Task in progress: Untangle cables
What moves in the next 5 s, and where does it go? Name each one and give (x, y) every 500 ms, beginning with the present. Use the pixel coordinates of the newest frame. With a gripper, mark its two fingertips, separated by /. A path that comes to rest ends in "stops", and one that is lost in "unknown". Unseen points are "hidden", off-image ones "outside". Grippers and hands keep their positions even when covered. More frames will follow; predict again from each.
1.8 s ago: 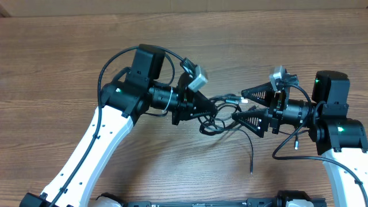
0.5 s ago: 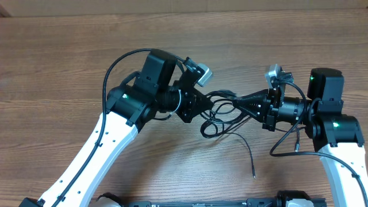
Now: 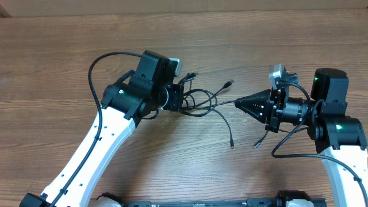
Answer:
tangled black cables: (206, 105) (217, 121) (222, 126) (223, 121) (224, 119) (230, 125) (229, 123) (227, 121) (221, 118) (221, 115) (214, 125)
robot's left gripper: (180, 96)/(180, 96) (206, 118)/(206, 118) (211, 120)/(211, 120) (216, 105)/(216, 105) (218, 102)/(218, 102) (227, 111)/(227, 112) (224, 109)/(224, 109) (216, 105)/(217, 106) (197, 94)/(197, 94) (206, 89)/(206, 90) (210, 82)/(213, 83)
robot's right gripper: (237, 103)/(237, 103) (235, 105)/(246, 89) (235, 108)/(246, 91) (235, 113)/(244, 98) (235, 116)/(241, 98) (238, 106)/(238, 106) (237, 107)/(239, 102) (238, 104)/(238, 104) (237, 107)/(238, 102) (234, 119)/(241, 95) (234, 122)/(240, 100)

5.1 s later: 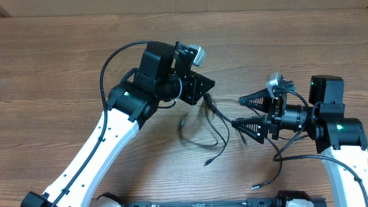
tangled black cables: (213, 128) (201, 139) (201, 139) (201, 139) (202, 139) (204, 137) (207, 128) (214, 124) (218, 120) (221, 117) (224, 117)
robot's left gripper: (210, 83)/(213, 84) (188, 93)/(207, 98) (176, 110)/(202, 116) (180, 118)/(201, 128) (187, 120)/(197, 124) (194, 121)/(194, 121) (197, 99)/(197, 99) (199, 103)/(199, 103) (208, 109)/(208, 110) (214, 103)/(214, 103) (222, 100)/(222, 100)
robot's right gripper: (234, 123)/(239, 101) (233, 122)/(242, 102) (231, 115)/(240, 101) (231, 112)/(241, 98) (231, 112)/(241, 98) (231, 112)/(241, 98) (231, 111)/(241, 96) (232, 99)/(241, 77) (233, 96)/(243, 68) (233, 96)/(240, 68) (234, 94)/(240, 68)

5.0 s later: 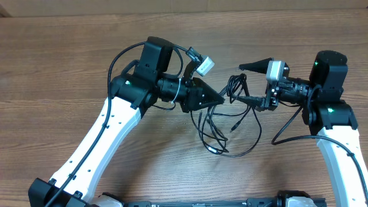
tangled black cables: (224, 117) (227, 118) (225, 118) (224, 112) (221, 93) (219, 94) (219, 95) (219, 95) (218, 95) (218, 95) (215, 97)
robot's left gripper: (222, 100)/(222, 100) (225, 101)/(225, 101) (211, 91)/(227, 100) (211, 83)/(228, 95) (201, 71)/(225, 85) (198, 76)/(227, 82) (203, 79)/(230, 82) (208, 90)/(234, 87) (207, 82)/(231, 75) (224, 70)/(224, 70) (220, 75)/(220, 75)
robot's right gripper: (234, 94)/(240, 68) (236, 84)/(239, 74) (237, 83)/(238, 82) (243, 77)/(243, 77) (247, 68)/(248, 68) (240, 69)/(240, 69) (239, 70)/(239, 70) stops

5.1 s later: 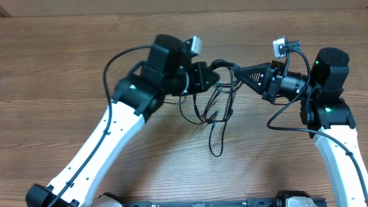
tangled black cables: (214, 98) (187, 92) (206, 98) (214, 105) (200, 107) (186, 108) (173, 110) (193, 103) (208, 113) (207, 112) (205, 115)
robot's left gripper: (214, 77)/(214, 77) (183, 75)/(183, 75) (207, 83)/(207, 83) (220, 86)/(221, 86) (216, 89)/(216, 89) (209, 94)/(209, 94) (162, 94)/(162, 94) (188, 85)/(188, 85) (210, 96)/(210, 96) (206, 94)/(207, 94) (205, 99)/(205, 99)
robot's right gripper: (237, 72)/(237, 72) (252, 63)/(253, 62) (244, 82)/(252, 72) (227, 89)/(231, 83) (230, 84)/(232, 82) (231, 84)/(231, 84) (270, 73)/(270, 72) (254, 87)/(259, 78) (224, 100)/(226, 97) (225, 99)/(225, 99) (222, 106)/(234, 86)

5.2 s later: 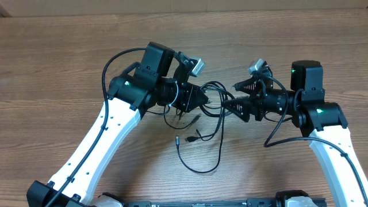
tangled black cables: (204, 116) (212, 116) (204, 117) (197, 117) (201, 118) (214, 119) (212, 120) (205, 121) (197, 119) (210, 117) (224, 121)
robot's left gripper: (207, 100)/(207, 100) (212, 100)/(212, 100) (181, 103)/(181, 103) (176, 103)/(176, 103) (202, 102)/(202, 102) (212, 102)/(212, 102) (213, 103)/(214, 104) (178, 110)/(179, 110) (177, 108)/(177, 108) (206, 104)/(206, 104) (226, 106)/(227, 107)
robot's right gripper: (224, 102)/(234, 88) (229, 95)/(229, 95) (227, 98)/(227, 98) (222, 107)/(235, 88) (222, 108)/(235, 88) (224, 113)/(236, 87) (230, 100)/(230, 100) (228, 101)/(228, 101) (225, 111)/(236, 86) (224, 112)/(234, 87) (225, 109)/(231, 94)

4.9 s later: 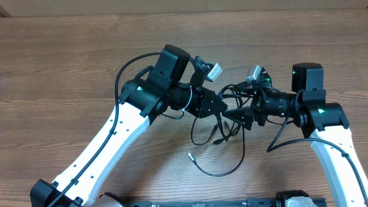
tangled black cables: (224, 120) (222, 123) (219, 122) (220, 121) (226, 126) (224, 125) (216, 125) (209, 126) (202, 126) (204, 129) (197, 114)
robot's left gripper: (226, 108)/(226, 108) (229, 111)/(229, 111) (212, 107)/(212, 107) (221, 105)/(221, 105) (225, 109)/(225, 109) (223, 109)/(223, 109) (178, 115)/(180, 115) (165, 114)/(183, 112) (166, 129)/(185, 121) (184, 134)/(184, 134) (190, 109)/(190, 109)
robot's right gripper: (224, 112)/(233, 88) (228, 103)/(231, 95) (229, 103)/(233, 93) (226, 109)/(235, 90) (229, 102)/(232, 96) (231, 98)/(231, 98) (255, 81)/(255, 81) (247, 89)/(262, 81) (247, 91)/(262, 85) stops

